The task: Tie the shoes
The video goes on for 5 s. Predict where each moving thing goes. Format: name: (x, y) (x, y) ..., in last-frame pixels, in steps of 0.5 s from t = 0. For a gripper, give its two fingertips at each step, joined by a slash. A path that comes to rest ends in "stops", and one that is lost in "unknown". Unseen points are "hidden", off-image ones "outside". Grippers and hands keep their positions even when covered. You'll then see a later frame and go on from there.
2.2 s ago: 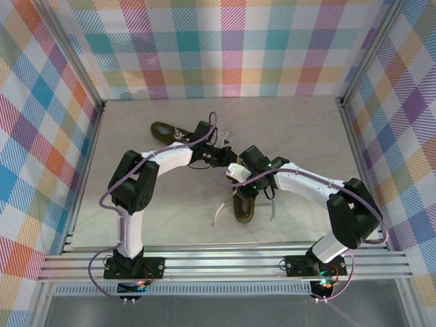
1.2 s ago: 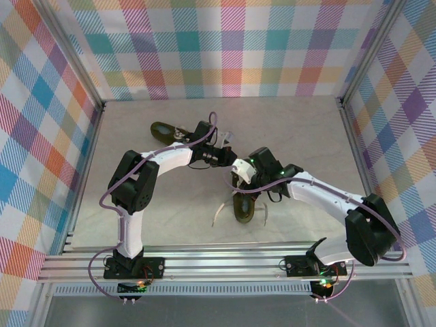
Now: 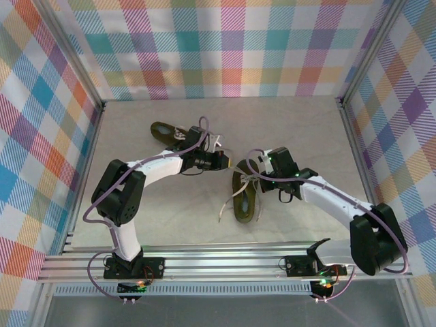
olive green shoe: (245, 191) (245, 191) (245, 191) (246, 183) (241, 181) stops
white shoelace: (243, 185) (243, 183) (243, 182) (242, 177) (236, 176) stops
robot's left gripper: (230, 163)/(230, 163) (224, 161)/(224, 161) (218, 164)/(218, 164) (213, 164)/(213, 164) (211, 166)/(212, 166) (213, 167)/(213, 167) (213, 167)/(213, 167) (212, 167)/(213, 167) (209, 168)/(209, 168) (201, 158)/(218, 157) (177, 160)/(198, 158)
robot's right gripper: (265, 175)/(266, 175) (273, 175)/(273, 175) (278, 177)/(278, 177) (283, 175)/(283, 175) (281, 176)/(285, 175) (250, 174)/(261, 166) (244, 169)/(252, 162) (251, 163)/(251, 163) (260, 167)/(260, 167) (251, 166)/(272, 158) (237, 194)/(259, 187)

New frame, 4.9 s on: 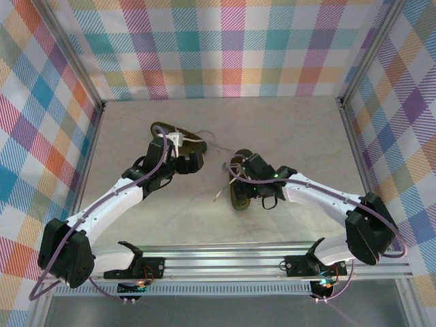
olive green shoe: (241, 179) (241, 179) (248, 163) (247, 150) (243, 143) (242, 142) (240, 141) (236, 139) stops
white shoelace: (237, 174) (237, 174) (244, 162) (247, 150) (248, 141) (248, 139) (246, 138) (238, 136) stops
robot's left gripper: (179, 157)/(200, 155) (174, 161)/(195, 159) (172, 161)/(194, 159) (171, 162)/(193, 160) (165, 167)/(188, 163) (158, 166)/(181, 159) (151, 165)/(172, 155) (149, 164)/(169, 153) (149, 143)/(160, 133) (157, 139)/(166, 128) (160, 131)/(160, 131)
robot's right gripper: (240, 189)/(262, 183) (236, 202)/(258, 193) (269, 185)/(293, 184) (271, 146)/(293, 149) (252, 122)/(272, 124) (253, 114)/(273, 121) (245, 123)/(262, 132) (236, 118)/(251, 124) (251, 132)/(272, 137) (265, 147)/(288, 152) (270, 150)/(293, 155)

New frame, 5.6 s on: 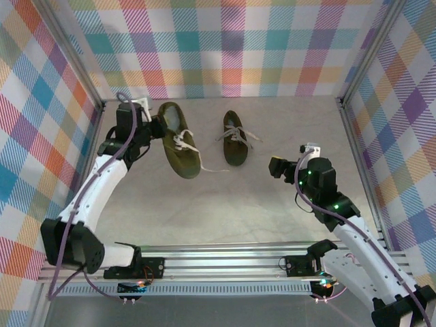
olive green shoe: (179, 141) (191, 161) (202, 182) (202, 189) (196, 188) (190, 187) stops
white shoelace: (191, 149) (206, 170) (221, 191) (223, 198) (218, 196) (213, 194) (213, 194) (211, 193) (209, 186) (207, 180) (203, 177)
robot's left gripper: (162, 119)/(163, 119) (237, 116)/(238, 117) (210, 155)/(211, 155) (191, 160)/(192, 160) (186, 164)/(187, 164) (175, 164)/(191, 162) (167, 158)/(185, 154) (157, 162)/(176, 156) (169, 152)/(190, 154) (199, 151)/(214, 160) (193, 147)/(193, 147)
robot's right gripper: (277, 155)/(301, 158) (308, 154)/(334, 165) (303, 155)/(329, 166) (277, 165)/(297, 169) (257, 192)/(271, 190) (250, 202)/(262, 199) (249, 210)/(261, 206) (241, 198)/(241, 198) (225, 144)/(225, 144) (221, 140)/(221, 140) (222, 170)/(228, 166)

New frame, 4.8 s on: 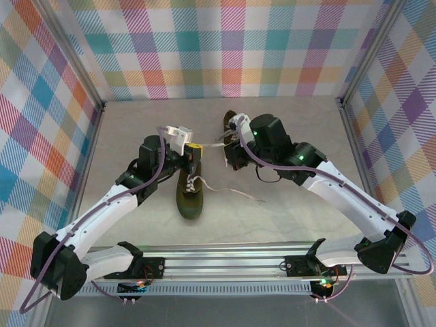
white shoelace: (206, 176) (200, 180) (199, 181) (198, 180) (195, 177) (191, 174) (191, 172) (195, 170) (201, 171) (203, 175) (206, 181)
robot's left gripper: (202, 146)/(202, 146) (180, 152)/(180, 152) (177, 153)/(177, 153) (176, 153)/(177, 153) (176, 147)/(176, 147) (172, 150)/(172, 150) (177, 155)/(177, 155) (184, 140)/(184, 140) (207, 147)/(207, 147) (214, 154)/(215, 154) (207, 161)/(215, 158)
robot's right gripper: (227, 144)/(227, 144) (242, 180)/(257, 173) (245, 196)/(257, 190) (248, 193)/(248, 193) (233, 169)/(233, 169) (210, 146)/(210, 146) (206, 146)/(206, 146) (212, 171)/(212, 171) (212, 174)/(212, 174) (216, 173)/(216, 173) (219, 172)/(219, 172)

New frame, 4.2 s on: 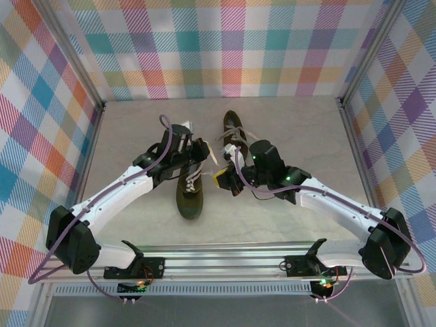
white shoelace: (201, 171) (204, 178) (206, 181) (206, 182) (206, 181) (202, 180) stops
robot's left gripper: (207, 147)/(207, 147) (211, 161)/(217, 159) (201, 163)/(208, 162) (188, 165)/(199, 165) (175, 170)/(188, 168) (165, 173)/(179, 169) (159, 174)/(173, 170) (159, 174)/(173, 170) (159, 174)/(173, 170) (159, 174)/(174, 169) (161, 174)/(178, 168)
robot's right gripper: (214, 175)/(214, 175) (217, 172)/(217, 172) (222, 172)/(222, 172) (231, 169)/(231, 169) (221, 150)/(221, 150) (201, 143)/(201, 143) (190, 152)/(190, 152) (192, 161)/(192, 161) (195, 164)/(195, 164) (193, 168)/(199, 168) (208, 170)/(215, 169)

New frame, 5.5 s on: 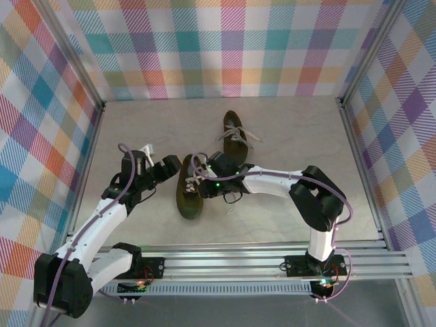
white shoelace: (201, 184) (201, 184) (202, 183) (203, 182) (204, 181) (199, 178) (190, 174) (189, 174) (188, 173) (191, 177) (193, 181)
robot's left gripper: (165, 168)/(178, 159) (164, 168)/(177, 159) (165, 167)/(179, 159) (180, 169)/(197, 171) (185, 163)/(204, 170) (196, 156)/(196, 157) (166, 148)/(166, 148) (164, 150)/(165, 150) (154, 146)/(154, 146) (136, 156)/(136, 156) (132, 183)/(132, 183)
robot's right gripper: (201, 189)/(207, 187) (201, 186)/(202, 186) (203, 180)/(203, 180) (209, 166)/(209, 166) (210, 163)/(210, 163) (215, 160)/(219, 159) (231, 188)/(241, 185) (221, 187)/(229, 183) (234, 183)/(234, 183) (275, 169)/(276, 169) (279, 180)/(279, 180)

